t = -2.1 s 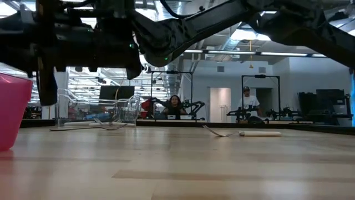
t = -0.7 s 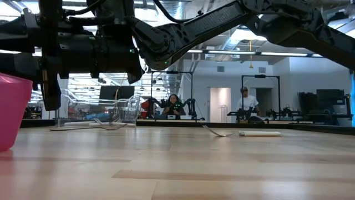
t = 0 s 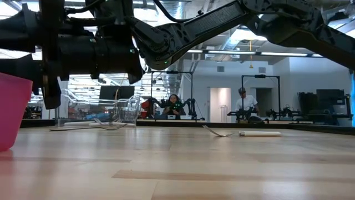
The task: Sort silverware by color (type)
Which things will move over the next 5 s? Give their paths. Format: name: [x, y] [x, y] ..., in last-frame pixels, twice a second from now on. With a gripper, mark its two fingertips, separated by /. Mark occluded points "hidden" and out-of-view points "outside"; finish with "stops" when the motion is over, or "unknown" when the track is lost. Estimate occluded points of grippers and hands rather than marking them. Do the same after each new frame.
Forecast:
robot's left gripper: outside outside outside [86, 4]/outside [97, 43]/[97, 37] [104, 83]/[106, 82] [101, 109]/[103, 111] [96, 122]/[97, 127] [105, 120]/[103, 124] [130, 85]/[124, 84] [115, 103]/[111, 105]
robot's right gripper: outside outside outside/[3, 38] [125, 29]/[126, 46] [210, 10]/[208, 22] outside outside outside outside outside outside

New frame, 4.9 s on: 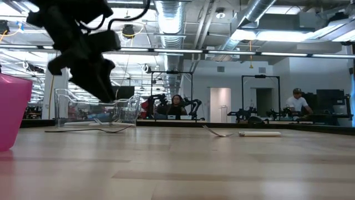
all-metal fork: [89, 130] [89, 130] [89, 130] [90, 130] [106, 82] [103, 30] [105, 21] [108, 23] [112, 26] [118, 27] [124, 29]
robot's left gripper: [116, 98]/[112, 99] [106, 118]/[103, 122] [99, 128]/[97, 131] [94, 133]/[94, 133] [118, 84]/[118, 84] [108, 24]/[108, 24] outside [111, 4]/[111, 4] [120, 24]/[120, 24] [121, 28]/[121, 28] [130, 28]/[130, 28]
robot's right gripper: outside outside outside outside outside [242, 16]/[236, 19] outside/[210, 6] [148, 10]/[159, 24] outside/[141, 15] outside/[143, 17] [129, 2]/[143, 19]

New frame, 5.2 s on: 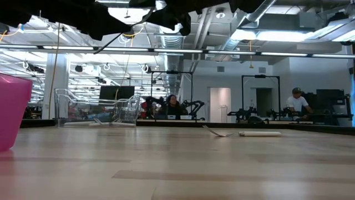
all-metal fork: [126, 29] [126, 30] [130, 28] [138, 21] [143, 17] hidden hidden hidden hidden hidden hidden
robot's left gripper: [130, 28]/[130, 28] [130, 28]/[130, 28] [128, 25]/[129, 26] [117, 3]/[121, 2] outside outside outside outside outside outside outside
robot's right gripper: [129, 4]/[143, 18] [137, 20]/[139, 22] [138, 19]/[139, 20] [150, 2]/[151, 2] outside outside outside outside outside outside outside

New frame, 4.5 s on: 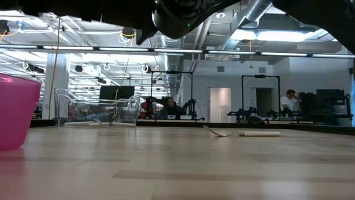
robot's right gripper: outside outside outside outside outside outside outside [185, 14]/[182, 19] [263, 24]/[260, 27] [259, 63]/[258, 66] [234, 105]/[233, 104]

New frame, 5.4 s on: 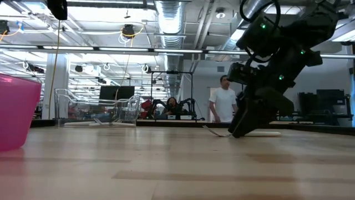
white-handled fork: [245, 133] [245, 133] [247, 134] [216, 116] [180, 119] [146, 132] [146, 132] [146, 132] [146, 131] [145, 120] [144, 80]
robot's right gripper: [235, 141]/[231, 135] [242, 150]/[238, 145] [239, 147]/[238, 146] [202, 116]/[202, 116] [171, 77]/[172, 77] [172, 76]/[172, 78] [159, 85]/[157, 87] [162, 131]/[158, 127] [172, 144]/[170, 142] [158, 134]/[158, 134] [151, 89]/[152, 89]

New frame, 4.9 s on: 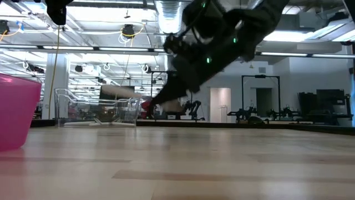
white-handled fork: [141, 98] [152, 31] [211, 3] [205, 25] [193, 41] [155, 32] [136, 25] [141, 24] [136, 32] [130, 41] [114, 53]
robot's right gripper: [151, 107]/[152, 107] [156, 44]/[157, 44] [191, 1]/[191, 1] [233, 25]/[234, 26] [193, 47]/[194, 48] [155, 39]/[156, 40] [135, 32]/[136, 33] [140, 30]/[140, 30] [130, 37]/[131, 37] [130, 45]/[131, 46] [114, 55]/[115, 55]

